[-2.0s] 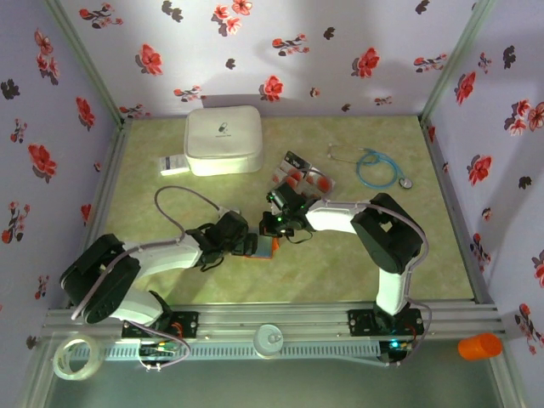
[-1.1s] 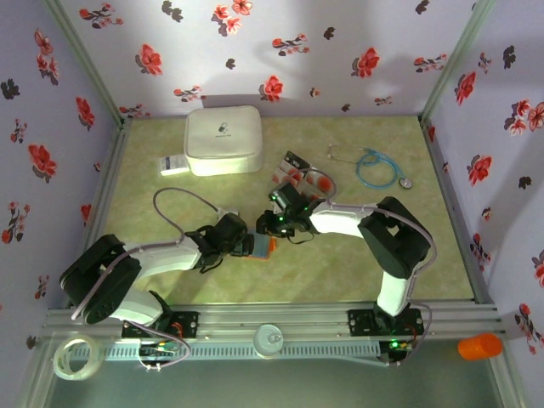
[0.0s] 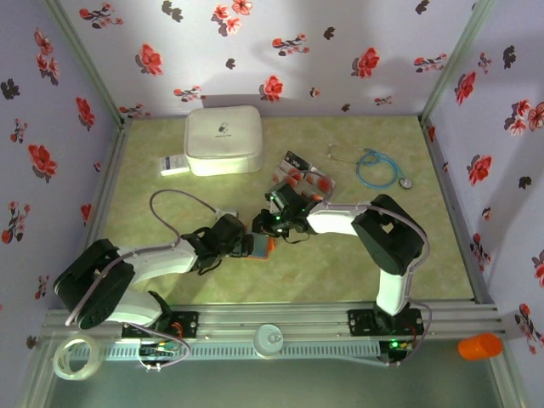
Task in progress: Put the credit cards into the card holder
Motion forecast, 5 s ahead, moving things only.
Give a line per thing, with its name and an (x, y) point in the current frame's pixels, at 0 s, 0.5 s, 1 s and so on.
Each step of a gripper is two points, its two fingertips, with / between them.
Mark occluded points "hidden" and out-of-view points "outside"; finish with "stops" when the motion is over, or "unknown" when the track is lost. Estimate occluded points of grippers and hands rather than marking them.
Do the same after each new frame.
robot's right gripper: (254, 230)/(258, 231) (266, 232)/(275, 233) (279, 243)/(280, 242) (279, 235)/(283, 235) (272, 230)/(272, 230) (266, 232)/(267, 232) (262, 232)/(262, 232) (262, 232)/(262, 232) (261, 230)/(266, 230) (257, 230)/(263, 231) (252, 229)/(257, 231)

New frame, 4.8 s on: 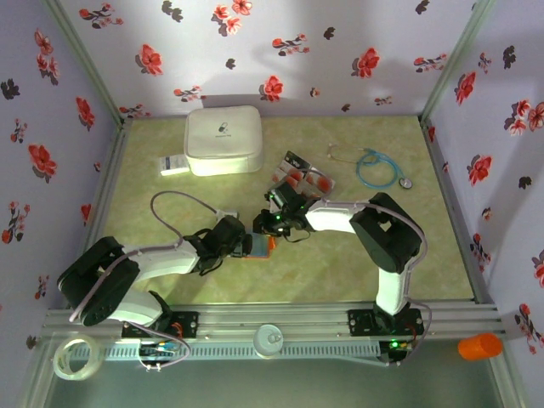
orange card holder: (247, 242) (247, 242) (246, 243) (246, 243) (246, 243) (246, 242) (246, 241) (249, 241) (254, 240) (259, 240) (261, 240)
black credit card: hidden (235, 241) (234, 242) (233, 242) (233, 242) (233, 240) (234, 240) (237, 239) (242, 239) (247, 238) (249, 238)
robot's left gripper: (226, 239)/(247, 240) (221, 232)/(249, 232) (196, 219)/(224, 212) (190, 222)/(218, 213) (188, 228)/(216, 220) (192, 231)/(220, 223) (200, 235)/(227, 227) (202, 233)/(229, 225) (202, 232)/(230, 225) (204, 228)/(232, 221) (206, 220)/(234, 213)
robot's right gripper: (255, 230)/(260, 231) (249, 227)/(257, 229) (232, 228)/(244, 231) (224, 232)/(236, 235) (225, 229)/(237, 233) (239, 224)/(249, 228) (267, 227)/(281, 227) (277, 241)/(282, 240) (288, 239)/(291, 238) (290, 216)/(319, 214) (308, 190)/(340, 183)

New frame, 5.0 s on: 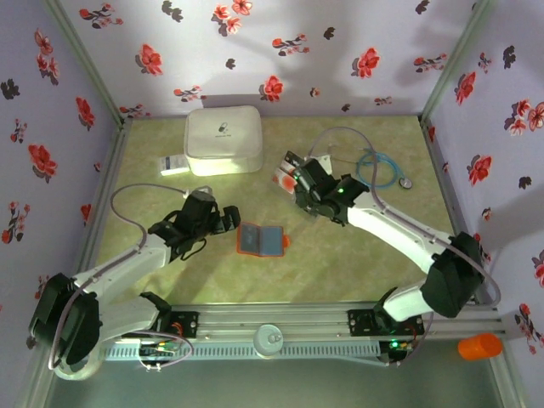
black VIP credit card: (307, 206) (307, 206) (307, 206) (307, 206) (307, 206) (306, 205) (306, 204) (304, 202) (301, 196) (292, 204) (279, 214)
robot's left gripper: (206, 220)/(234, 214) (201, 216)/(231, 211) (202, 221)/(231, 215) (204, 221)/(233, 215) (207, 221)/(235, 215) (207, 221)/(236, 215) (208, 220)/(236, 214) (208, 220)/(236, 214) (209, 223)/(237, 217) (216, 226)/(244, 224) (222, 229)/(251, 232)
robot's right gripper: (308, 190)/(340, 183) (308, 194)/(323, 188) (313, 189)/(320, 186) (314, 186)/(319, 184) (310, 190)/(319, 186) (311, 192)/(317, 189) (314, 191)/(316, 189) (314, 185)/(315, 185) (313, 170)/(314, 170) (298, 203)/(299, 203) (284, 215)/(284, 215)

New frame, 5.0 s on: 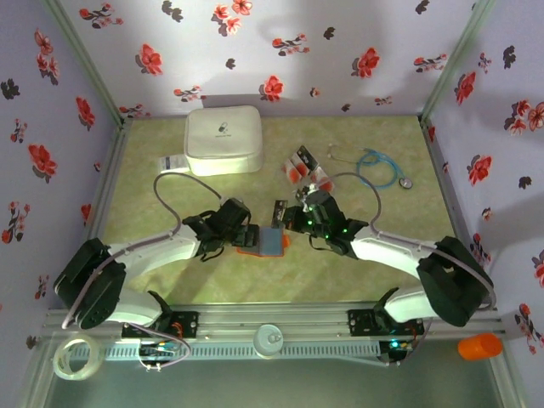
black VIP credit card: (279, 214) (268, 219) (266, 225) (264, 229) (263, 231) (261, 231) (261, 231) (260, 233) (259, 234) stops
robot's left gripper: (222, 229)/(251, 232) (215, 230)/(245, 234) (209, 236)/(239, 240) (207, 238)/(237, 242) (207, 238)/(236, 242) (206, 239)/(236, 242) (206, 234)/(236, 237) (206, 237)/(236, 240) stops
robot's right gripper: (284, 215)/(285, 215) (273, 221)/(273, 221) (273, 226)/(273, 226) (269, 230)/(269, 230) (268, 232)/(268, 232) (266, 232)/(267, 232) (266, 232)/(266, 232) (265, 233)/(266, 233) (264, 234)/(265, 234) (265, 238)/(265, 238) (265, 239)/(265, 239)

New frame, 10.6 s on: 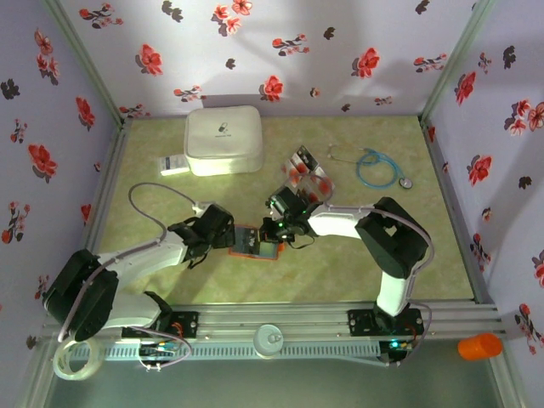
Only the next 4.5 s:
robot's left gripper: (196, 234)/(226, 232) (192, 244)/(222, 242) (193, 244)/(223, 242) stops
robot's right gripper: (261, 239)/(262, 239) (260, 238)/(261, 238) (255, 238)/(255, 238) (250, 236)/(250, 236) (259, 240)/(259, 240) (256, 242)/(256, 242) (254, 242)/(254, 242) (263, 247)/(264, 247) stops

